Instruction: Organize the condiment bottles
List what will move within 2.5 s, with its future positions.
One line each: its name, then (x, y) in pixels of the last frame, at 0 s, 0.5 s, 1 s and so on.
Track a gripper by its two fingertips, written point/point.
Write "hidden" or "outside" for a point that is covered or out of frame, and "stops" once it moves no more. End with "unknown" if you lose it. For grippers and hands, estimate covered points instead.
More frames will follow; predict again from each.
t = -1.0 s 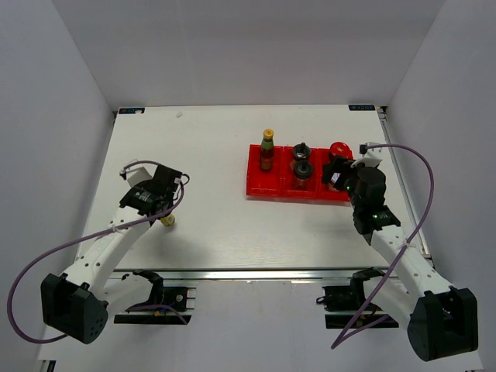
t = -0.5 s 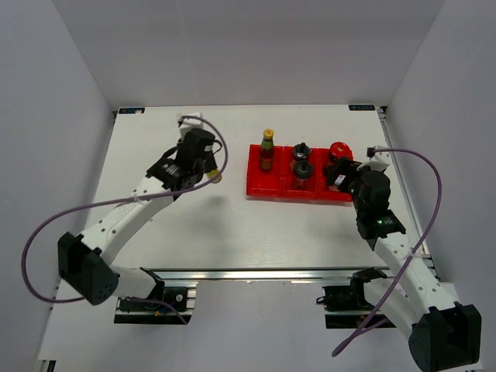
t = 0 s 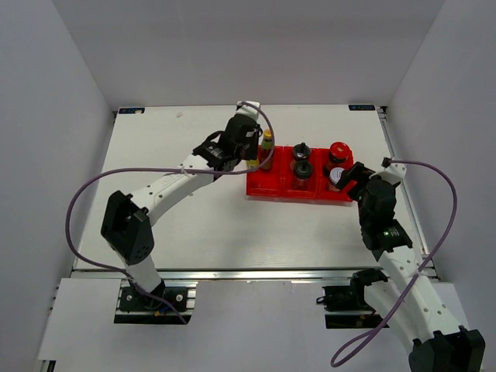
small yellow-label bottle: (253, 155) (259, 164) stops
robot's left gripper: (246, 145)/(255, 146) (259, 150)/(268, 152) (258, 156)/(267, 158) (254, 153)/(268, 156) (240, 136)/(267, 138) (181, 204)/(207, 197)
robot's right gripper: (344, 171)/(368, 181) (344, 174)/(368, 184) (343, 177)/(366, 187) (344, 178)/(368, 189) (342, 179)/(366, 189) (339, 183)/(362, 193)

